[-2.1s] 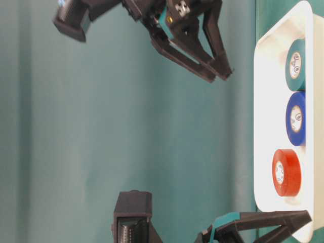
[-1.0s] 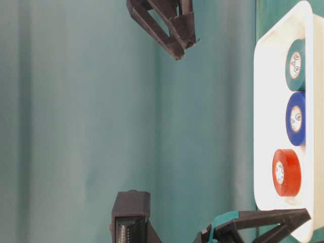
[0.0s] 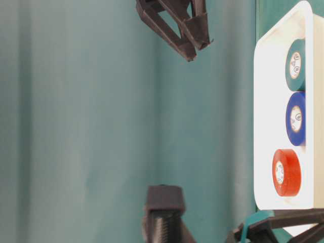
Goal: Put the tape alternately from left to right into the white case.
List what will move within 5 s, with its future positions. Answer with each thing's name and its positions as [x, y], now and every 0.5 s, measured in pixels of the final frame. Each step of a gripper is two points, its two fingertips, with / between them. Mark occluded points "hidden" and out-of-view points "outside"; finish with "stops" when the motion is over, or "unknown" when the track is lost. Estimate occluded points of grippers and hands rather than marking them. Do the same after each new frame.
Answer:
robot's left gripper: outside outside outside outside outside outside outside outside outside [292, 197]/[294, 198] [279, 187]/[281, 187]

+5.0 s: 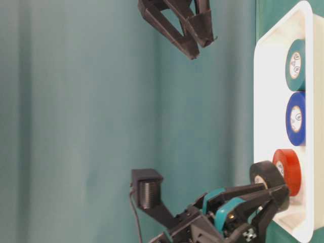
black tape roll: [269, 186] [275, 182] [283, 179] [293, 182] stops
robot's left gripper: [280, 186]/[282, 187] [292, 176]/[294, 177] [292, 176]/[294, 177] [260, 171]/[294, 183] [254, 170]/[288, 184] [262, 198]/[299, 221] [243, 207]/[276, 236] [221, 215]/outside [224, 217]/outside [237, 226]/outside [236, 226]/outside
robot's right gripper: [204, 38]/[197, 54] [205, 37]/[198, 53] [205, 38]/[198, 53] [205, 38]/[197, 53] [205, 38]/[197, 53] [205, 38]/[197, 53] [206, 37]/[198, 53] [221, 38]/[211, 53] [233, 42]/[221, 59] [255, 48]/[238, 70] [318, 2]/[292, 36]

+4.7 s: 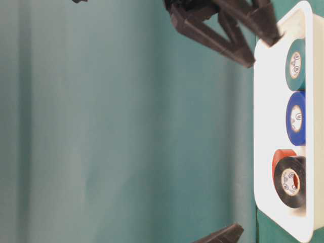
yellow tape roll: hidden hidden hidden hidden hidden hidden hidden [319, 39] [274, 82] [266, 100] [257, 117]
robot's right gripper: [274, 36]/[255, 62] outside/[307, 23] outside outside outside outside outside outside/[322, 51] [262, 96]/[254, 100] [236, 125]/[230, 123] [244, 131]/[239, 127]

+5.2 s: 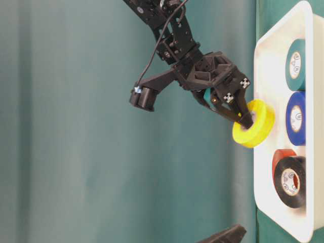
yellow tape roll: [254, 124] [262, 116] [268, 116] [281, 118] stops
robot's left gripper: [239, 227]/outside [239, 228]/outside [239, 227]/outside [239, 228]/outside [239, 228]/outside [239, 228]/outside [239, 228]/outside [239, 228]/outside [255, 220]/outside [301, 181]/outside outside
robot's right gripper: [249, 127]/[244, 123] [256, 121]/[251, 117] [260, 124]/[248, 115] [257, 127]/[242, 117] [250, 125]/[235, 116] [240, 120]/[225, 118] [247, 88]/[229, 99] [260, 61]/[241, 78] [262, 58]/[243, 76] [276, 45]/[255, 66] [278, 43]/[256, 65]

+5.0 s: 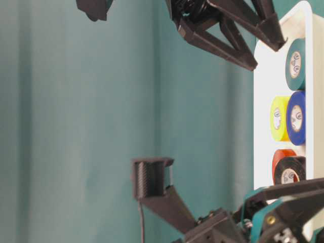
white tape roll: hidden hidden hidden hidden hidden hidden [312, 138] [299, 136] [276, 134] [263, 116] [257, 96]
robot's left gripper: outside outside outside outside outside outside outside [300, 144]/[301, 143] [267, 134]/[268, 133] [250, 123]/[251, 121] [244, 97]/[245, 95]
robot's right gripper: [278, 43]/[257, 65] [288, 34]/[265, 58] [294, 28]/[270, 54] [297, 25]/[271, 53] [298, 23]/[273, 51] stops

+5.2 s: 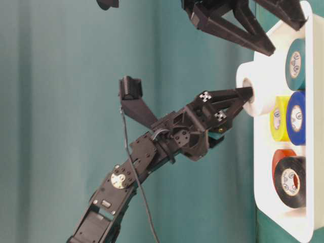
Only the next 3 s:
white tape roll: [257, 88] [257, 78] [263, 76] [271, 77] [275, 72] stops
robot's left gripper: [247, 92]/[248, 91] [246, 80]/[247, 79] [248, 83]/[249, 81] [247, 84]/[252, 78] [240, 90]/[255, 74] [240, 95]/[256, 81] [258, 110]/[281, 106]
robot's right gripper: [300, 21]/[274, 50] [306, 16]/[279, 46] stops

